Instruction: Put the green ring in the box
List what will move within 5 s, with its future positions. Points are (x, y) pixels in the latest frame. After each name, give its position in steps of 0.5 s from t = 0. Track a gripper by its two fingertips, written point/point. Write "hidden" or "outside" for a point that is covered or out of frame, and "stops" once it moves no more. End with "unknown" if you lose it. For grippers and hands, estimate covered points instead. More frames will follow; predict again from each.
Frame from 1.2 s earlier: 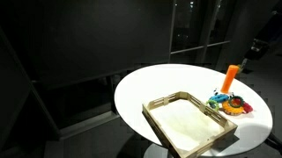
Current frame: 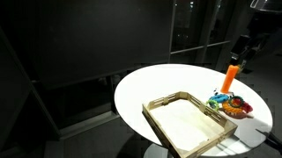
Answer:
dark green ring: (236, 102) (236, 102) (236, 102) (236, 102) (236, 102) (236, 102) (236, 102) (235, 102) (236, 101) (232, 97) (222, 94)
gripper: (247, 62)/(233, 66) (249, 67)/(235, 74) (248, 69)/(234, 75) (247, 77)/(234, 83) (259, 83)/(244, 90) (260, 90)/(244, 96) (254, 93)/(239, 99) (250, 97)/(240, 101) (243, 98)/(239, 99) (238, 95)/(235, 96) (229, 89)/(227, 90)

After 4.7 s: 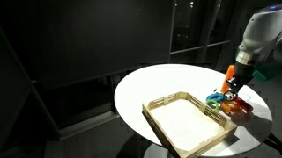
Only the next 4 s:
dark green ring: (230, 96) (218, 93) (206, 94) (200, 103) (197, 111) (197, 118) stops
gripper: (236, 92)/(233, 93) (225, 89)/(222, 90) (212, 91)/(209, 91) (206, 100)/(203, 101) (202, 107)/(197, 108) (210, 104)/(196, 107) (224, 93)/(208, 99) (234, 79)/(219, 85) (240, 73)/(225, 78)

